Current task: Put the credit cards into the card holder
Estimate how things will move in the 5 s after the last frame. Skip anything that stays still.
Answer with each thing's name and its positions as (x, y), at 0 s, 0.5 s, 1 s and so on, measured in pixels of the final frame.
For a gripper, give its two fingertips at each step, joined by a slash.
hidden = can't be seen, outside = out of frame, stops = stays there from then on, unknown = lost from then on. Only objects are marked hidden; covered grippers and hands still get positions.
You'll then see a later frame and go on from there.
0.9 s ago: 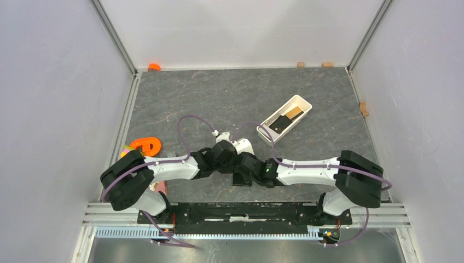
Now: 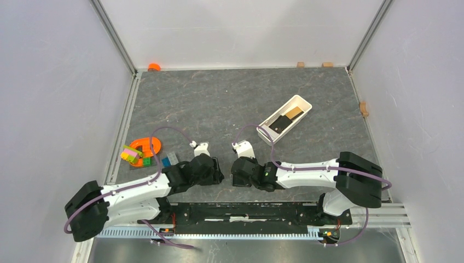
robot's left gripper: (212, 177)/(223, 176) (227, 176)/(237, 176) (236, 175)/(241, 174) stops

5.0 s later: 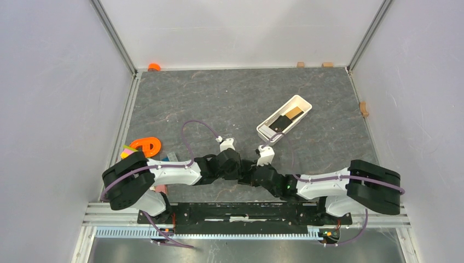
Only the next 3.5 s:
robot's left gripper: (238, 174)/(244, 173) (239, 174)/(244, 173) (238, 173)/(244, 173) (233, 175)/(240, 174) (225, 177)/(232, 177) (215, 168)/(231, 168) (195, 148)/(214, 145) (156, 137)/(177, 133)
robot's right gripper: (248, 172)/(248, 172) (251, 173)/(251, 173) (250, 173)/(250, 173) (249, 170)/(249, 170) (248, 169)/(248, 169) (250, 168)/(250, 168) (247, 155)/(260, 150) (293, 137)/(314, 136)

